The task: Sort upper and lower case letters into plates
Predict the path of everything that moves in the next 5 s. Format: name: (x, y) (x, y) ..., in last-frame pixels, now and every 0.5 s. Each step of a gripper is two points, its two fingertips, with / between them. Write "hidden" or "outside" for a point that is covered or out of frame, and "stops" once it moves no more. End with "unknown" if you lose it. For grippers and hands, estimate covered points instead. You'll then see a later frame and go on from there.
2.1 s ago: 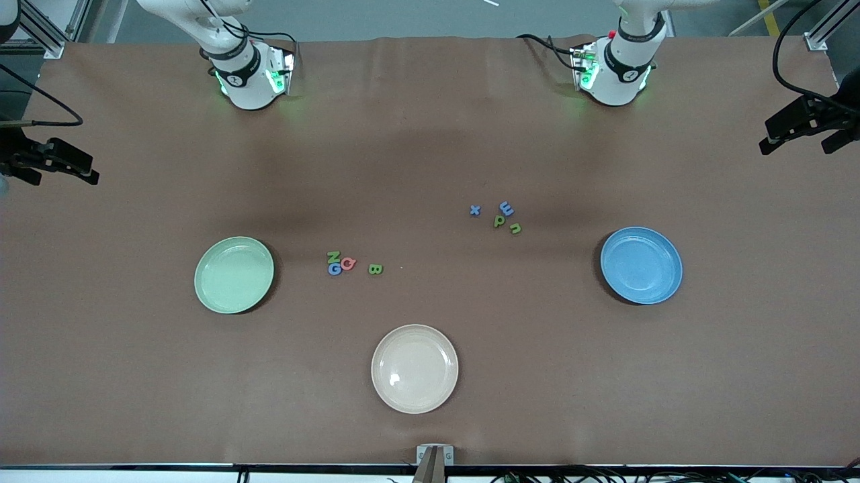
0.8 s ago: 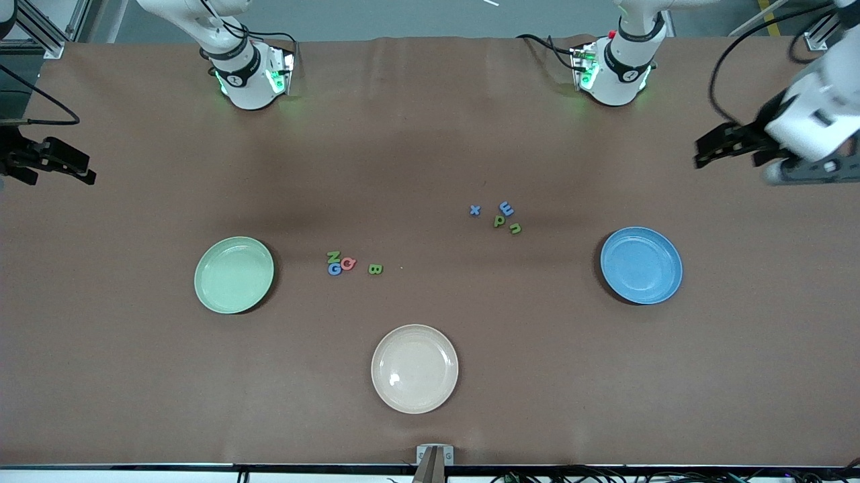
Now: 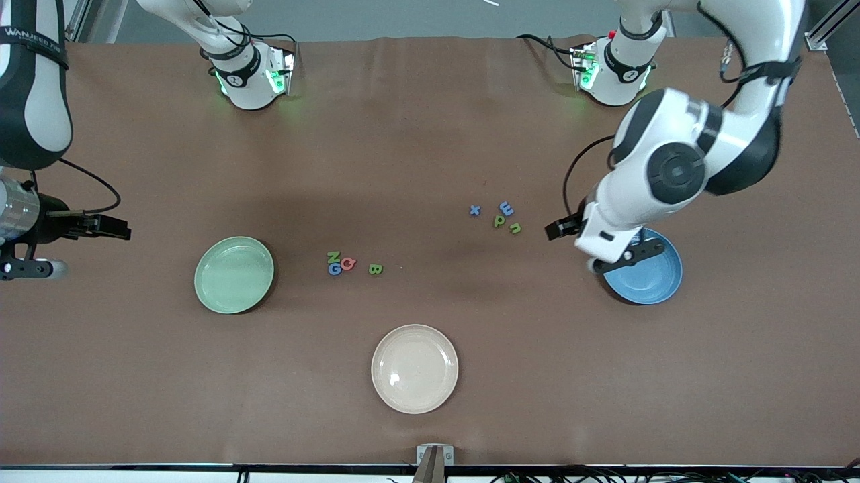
robot's left gripper: (552, 236)/(592, 222) (512, 247)/(547, 233) (500, 236)/(531, 221) (503, 234)/(533, 220) (505, 241)/(532, 228) (505, 243)/(529, 231) (503, 241)/(527, 230) (506, 238)/(524, 228) (506, 236)/(519, 228) (508, 234)/(516, 229) (520, 242)/(529, 238)
robot's right gripper: (81, 236)/(129, 236) (131, 231)/(171, 246) (211, 242)/(245, 265) (285, 254)/(311, 282) (329, 259)/(349, 288) (344, 254)/(358, 285) (355, 257)/(368, 286) (359, 260)/(371, 289) (369, 255)/(380, 281) (372, 263)/(378, 276) (366, 270)/(371, 279)

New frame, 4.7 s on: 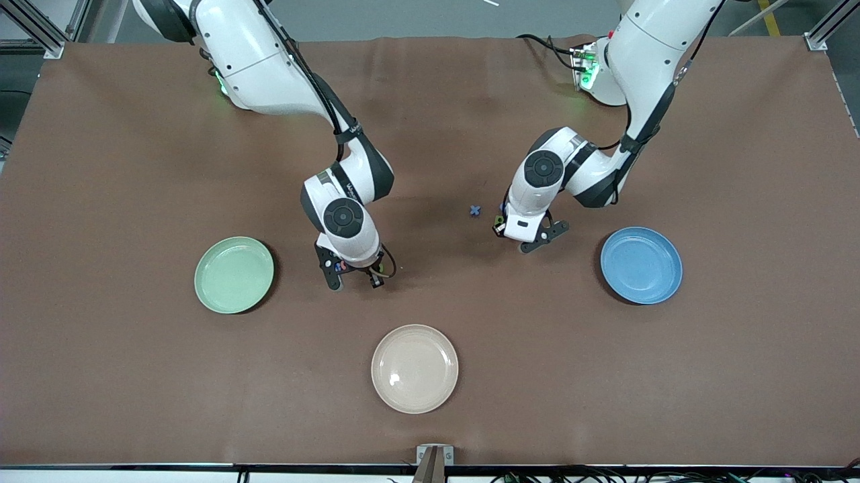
green letter B: (375, 270) hidden hidden hidden hidden (247, 256) hidden hidden hidden (247, 256) (247, 256)
robot's left gripper: (508, 234)/(516, 230) (542, 246)/(552, 242) (614, 254)/(624, 251) (648, 250)/(659, 249) (653, 253)/(664, 253) (653, 255)/(663, 255) (651, 257)/(662, 257) (641, 259)/(667, 260) (588, 251)/(624, 250) (527, 231)/(564, 234) (492, 218)/(526, 225)
robot's right gripper: (373, 266)/(377, 275) (354, 272)/(359, 281) (291, 275)/(298, 283) (249, 265)/(257, 272) (249, 256)/(257, 262) (240, 254)/(250, 261) (236, 254)/(263, 274) (291, 254)/(314, 279) (328, 249)/(342, 280) (336, 252)/(346, 282) (343, 251)/(350, 279)

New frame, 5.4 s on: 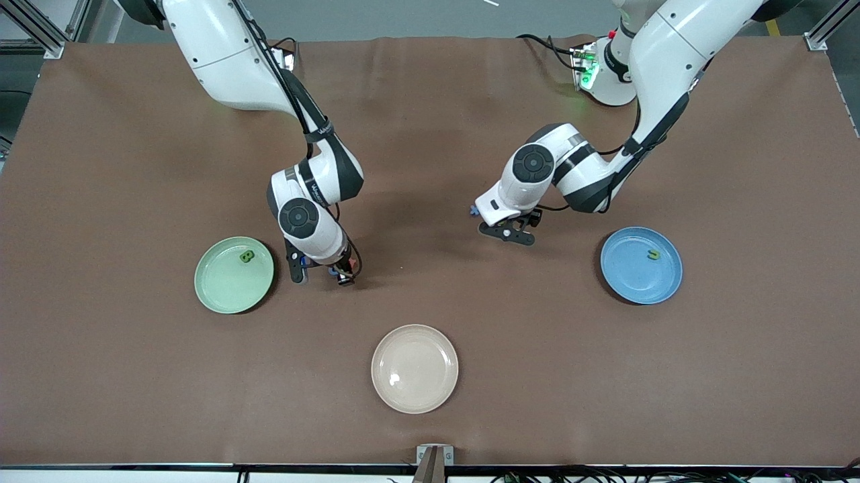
red letter Q: (348, 263) (348, 263) hidden hidden hidden hidden hidden hidden hidden hidden (226, 267)
robot's left gripper: (490, 217)/(520, 225) (487, 215)/(511, 223) (491, 220)/(511, 226) (493, 220)/(509, 225) (496, 222)/(505, 224) (504, 232)/(514, 234) (563, 254)/(574, 257) (623, 249)/(634, 253) (638, 245)/(648, 250) (632, 244)/(642, 249) (622, 246)/(653, 260)
robot's right gripper: (346, 252)/(352, 276) (349, 260)/(352, 272) (344, 259)/(349, 271) (266, 261)/(276, 270) (221, 263)/(231, 271) (218, 262)/(228, 268) (218, 263)/(228, 270) (212, 260)/(234, 275) (257, 254)/(286, 275) (293, 264)/(327, 273) (317, 270)/(350, 275)

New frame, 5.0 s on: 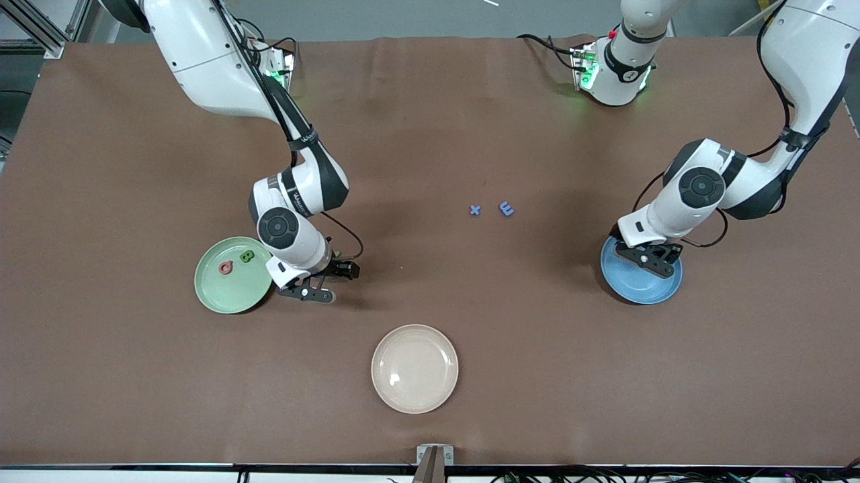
blue letter G: hidden hidden (335, 268) (330, 269) hidden hidden hidden (251, 275) hidden hidden hidden
robot's left gripper: (620, 245)/(653, 260) (570, 235)/(609, 240) (512, 223)/(546, 213) (490, 223)/(519, 206) (491, 215)/(519, 199) (489, 214)/(514, 198) (491, 215)/(509, 204) (495, 219)/(511, 209) (496, 220)/(511, 210) (498, 218)/(506, 213) (512, 235)/(520, 230)
robot's right gripper: (318, 271)/(351, 275) (322, 272)/(349, 275) (325, 268)/(349, 269) (329, 268)/(341, 268) (288, 266)/(301, 267) (229, 273)/(242, 273) (242, 277)/(254, 276) (244, 272)/(256, 272) (239, 270)/(266, 269) (284, 255)/(315, 268) (305, 250)/(329, 273)

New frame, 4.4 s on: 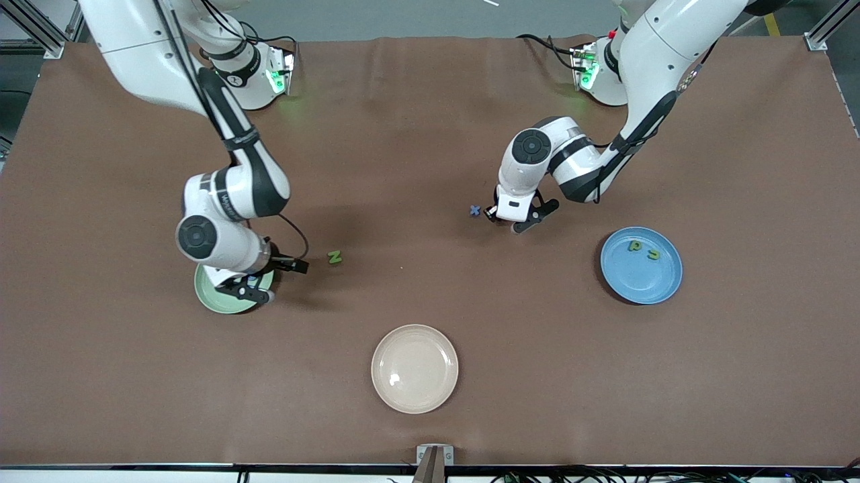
robot's left gripper: (498, 219)/(508, 211) (503, 226)/(511, 220) (549, 248)/(559, 245) (629, 271)/(639, 269) (642, 280)/(652, 279) (643, 279)/(655, 278) (626, 277)/(661, 272) (562, 258)/(599, 252) (486, 219)/(522, 217) (460, 215)/(495, 215) (462, 212)/(491, 212)
robot's right gripper: (269, 260)/(302, 268) (309, 248)/(334, 270) (301, 251)/(323, 275) (311, 250)/(326, 279) (320, 246)/(333, 275) (333, 245)/(343, 267) (333, 250)/(341, 266) (332, 258)/(337, 268) (281, 271)/(289, 281) (223, 283)/(232, 290) (224, 284)/(234, 290)

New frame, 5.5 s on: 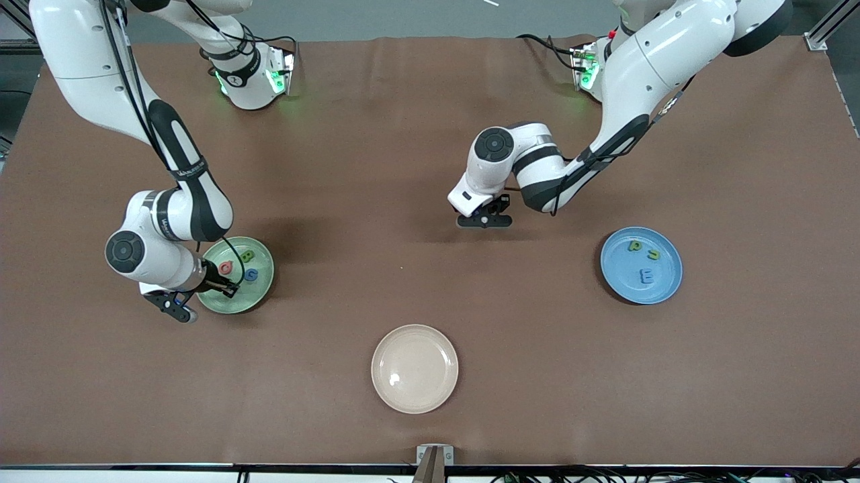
robot's left gripper: (466, 214)/(487, 214) (467, 215)/(485, 215) (470, 215)/(482, 215) (471, 216)/(480, 215) (491, 244)/(500, 243) (556, 270)/(565, 268) (620, 278)/(630, 277) (624, 269)/(634, 268) (625, 268)/(635, 268) (623, 272)/(633, 272) (622, 277)/(648, 276)
robot's right gripper: (226, 283)/(236, 289) (215, 278)/(240, 293) (198, 271)/(230, 286) (147, 271)/(187, 273) (89, 250)/(137, 251) (72, 240)/(122, 241) (96, 231)/(147, 230) (77, 231)/(128, 233) (68, 233)/(120, 235) (68, 234)/(120, 236) (72, 215)/(123, 217)

